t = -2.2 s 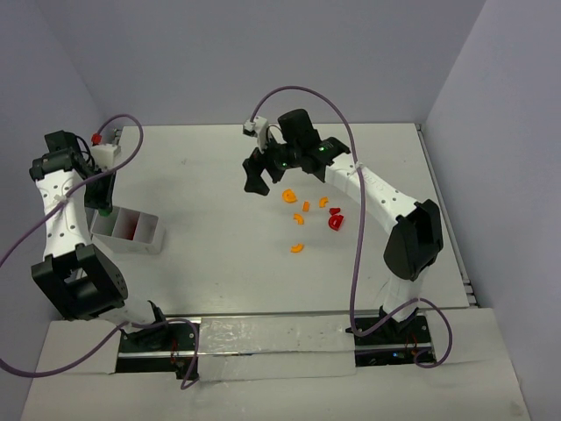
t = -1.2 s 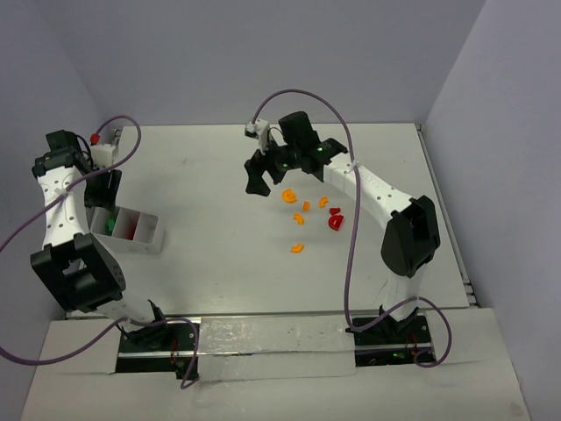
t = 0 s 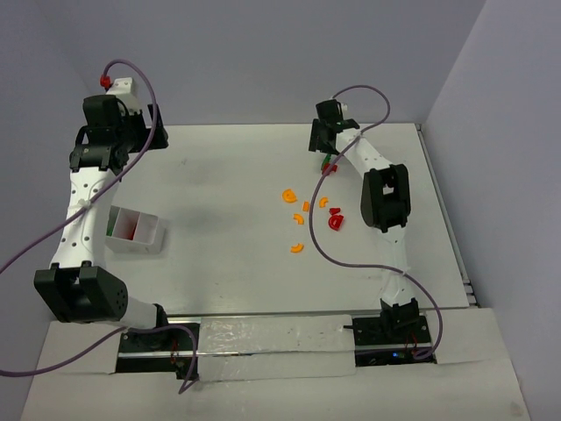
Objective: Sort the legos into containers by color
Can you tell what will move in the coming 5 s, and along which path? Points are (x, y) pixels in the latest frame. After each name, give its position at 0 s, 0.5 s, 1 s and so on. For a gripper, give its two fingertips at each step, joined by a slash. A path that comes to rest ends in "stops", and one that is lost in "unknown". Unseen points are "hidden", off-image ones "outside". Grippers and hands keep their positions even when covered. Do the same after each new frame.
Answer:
long green lego plate: (326, 160) (324, 161) (317, 162) (296, 154) (277, 149) (277, 146) hidden (276, 147) (273, 148) (271, 148) (273, 154)
red lego brick: (326, 169) (324, 169) (320, 169) (297, 163) (277, 160) (277, 157) hidden hidden hidden hidden (165, 190)
robot's left gripper: (135, 137)/(166, 134) (132, 135)/(164, 132) (136, 144)/(167, 142) (174, 165)/(199, 163) (228, 158)/(252, 155) (252, 159)/(275, 156) (262, 163)/(283, 160) (269, 162)/(279, 161) (269, 165)/(278, 164) (254, 185)/(263, 186) (159, 191)/(169, 194)
robot's right gripper: (316, 151)/(337, 154) (320, 157)/(334, 160) (318, 159)/(321, 160) (298, 137)/(300, 140) (279, 145)/(280, 149) (278, 144)/(280, 147) (275, 146)/(276, 149) (275, 146)/(276, 150) (275, 148)/(276, 152) (272, 144)/(273, 148) (274, 150)/(277, 151)

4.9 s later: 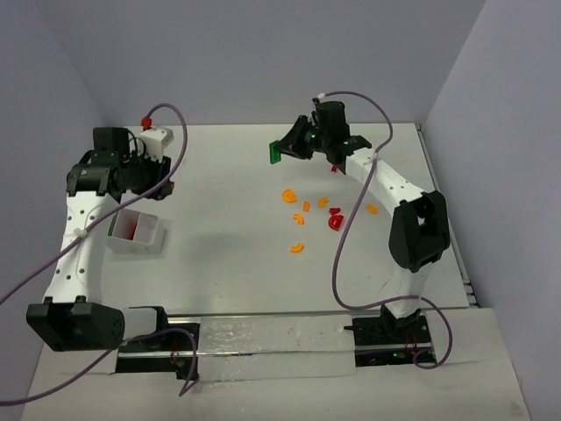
long green lego plate: (274, 153) (266, 161) (262, 163) (260, 164) (251, 179) (238, 193) (229, 192) (227, 194) hidden (148, 188) (99, 208)
red lego brick: (170, 185) (134, 221) (123, 227) (130, 233) stops
robot's left gripper: (162, 187)/(172, 190) (131, 223)/(141, 225) (117, 223)/(128, 225) (108, 217)/(130, 222) (138, 165)/(160, 169) (201, 186)/(214, 177) (216, 189)/(226, 181) (221, 189)/(225, 184) (210, 184)/(214, 180) (133, 185)/(143, 184) (94, 200)/(105, 200)
robot's right gripper: (275, 148)/(277, 150) (264, 157)/(267, 158) (261, 160)/(264, 161) (258, 160)/(261, 161) (251, 179)/(253, 178) (231, 194)/(234, 190) (224, 189)/(226, 186) (222, 192)/(225, 188) (217, 198)/(231, 177) (227, 190)/(246, 167) (236, 193)/(255, 171)

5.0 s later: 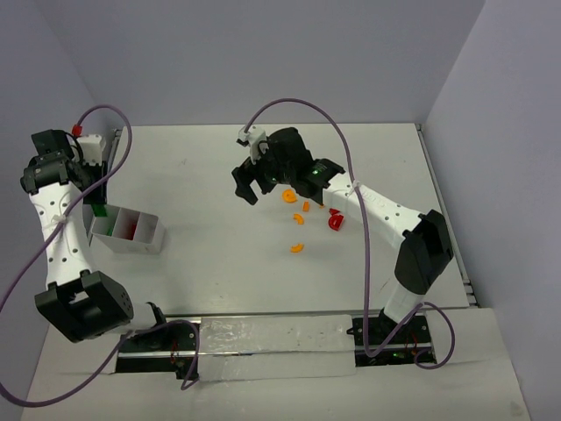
long green lego plate: (99, 208) (97, 211) (103, 215) (103, 219) (111, 225) (111, 225) hidden hidden hidden hidden hidden
red arch lego: (336, 222) (336, 222) (336, 222) (336, 222) (336, 222) (336, 222) (336, 222) (336, 221) (337, 219) (335, 216) (319, 205)
robot's left gripper: (94, 200)/(105, 200) (92, 204)/(103, 205) (98, 206)/(109, 206) (94, 210)/(109, 210) (84, 173)/(117, 175) (162, 148)/(192, 160) (173, 147)/(203, 160) (174, 151)/(204, 164) (174, 155)/(203, 168) (176, 162)/(205, 174) (214, 182)/(236, 189)
robot's right gripper: (236, 192)/(255, 171) (237, 196)/(256, 174) (240, 196)/(258, 175) (240, 196)/(258, 176) (245, 194)/(263, 175) (313, 198)/(335, 188) (333, 220)/(347, 212) (334, 225)/(347, 219) (332, 224)/(344, 219) (337, 221)/(342, 219) (319, 201)/(323, 200)

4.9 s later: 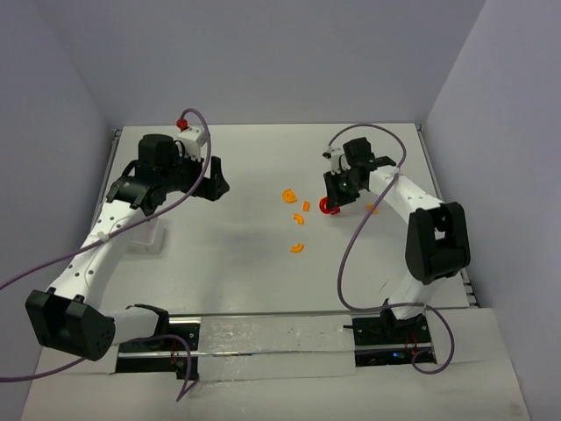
red arch lego: (329, 205) (281, 203) (273, 203) (248, 202) (185, 194) (128, 203) (123, 214) (131, 224) stops
robot's left gripper: (204, 178)/(229, 186) (242, 191)/(257, 193) (260, 203)/(270, 205) (267, 204)/(267, 204) (192, 193)/(192, 193) (124, 205)/(124, 205) (121, 215)/(123, 215) (114, 197)/(135, 200) (159, 175)/(178, 182) (164, 175)/(182, 182) (165, 175)/(183, 181)
robot's right gripper: (327, 208)/(331, 207) (281, 207)/(285, 204) (270, 206)/(274, 204) (269, 207)/(272, 205) (272, 207)/(290, 191) (291, 209)/(311, 193) (303, 209)/(325, 195) (326, 212)/(344, 201) (338, 216)/(348, 205) (337, 219)/(342, 205) (336, 216)/(338, 206)

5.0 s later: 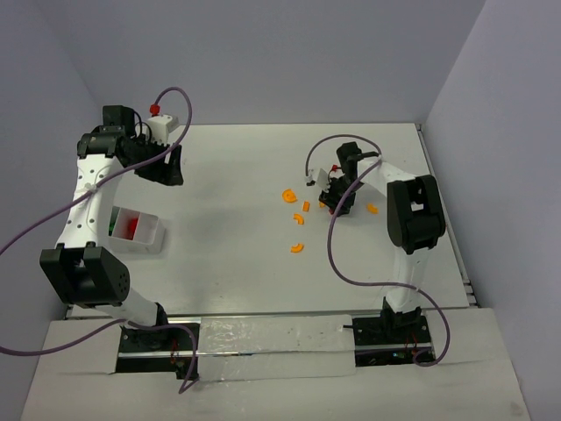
small red sloped lego: (335, 210) (317, 208) (272, 204) (245, 205) (242, 205) (225, 201) (144, 209) (123, 214) (129, 232) stops
robot's left gripper: (165, 175)/(183, 181) (171, 178)/(191, 181) (217, 189)/(232, 187) (238, 198)/(245, 194) (244, 201)/(248, 199) (218, 188)/(218, 188) (140, 205)/(141, 205) (122, 211)/(124, 211) (114, 205)/(135, 207) (147, 157)/(177, 163) (146, 151)/(177, 155)
robot's right gripper: (336, 216)/(338, 207) (332, 218)/(332, 216) (267, 210)/(267, 207) (249, 210)/(249, 208) (246, 208)/(247, 206) (244, 215)/(254, 189) (273, 192)/(290, 173) (279, 191)/(297, 173) (296, 180)/(318, 169) (316, 152)/(338, 152) (327, 162)/(345, 164)

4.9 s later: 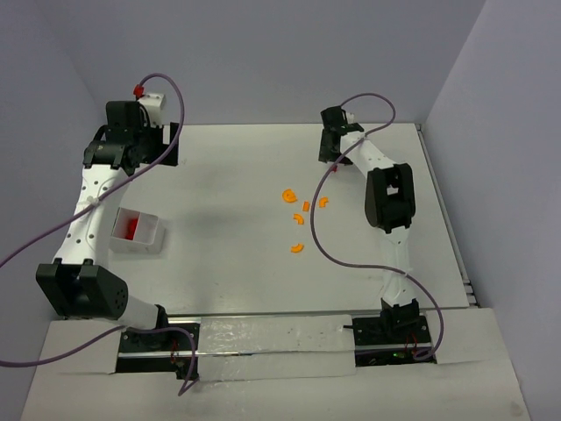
tiny red lego piece: (334, 168) (334, 168) (336, 169) (338, 171) (339, 172) (329, 179) (292, 169) (266, 189) (258, 184) (252, 178) (249, 188)
robot's left gripper: (146, 150)/(176, 155) (146, 151)/(177, 155) (146, 151)/(177, 155) (144, 153)/(175, 157) (144, 153)/(175, 157) (168, 165)/(196, 168) (215, 185)/(226, 182) (234, 195)/(237, 183) (249, 196)/(248, 181) (250, 190)/(246, 176) (230, 172)/(239, 177)
robot's right gripper: (328, 162)/(346, 164) (333, 161)/(347, 165) (333, 166)/(347, 169) (337, 168)/(344, 170) (337, 172)/(344, 173) (329, 179)/(333, 180) (290, 163)/(293, 162) (266, 191)/(267, 187) (256, 182)/(258, 178) (249, 172)/(252, 169) (248, 180)/(250, 181)

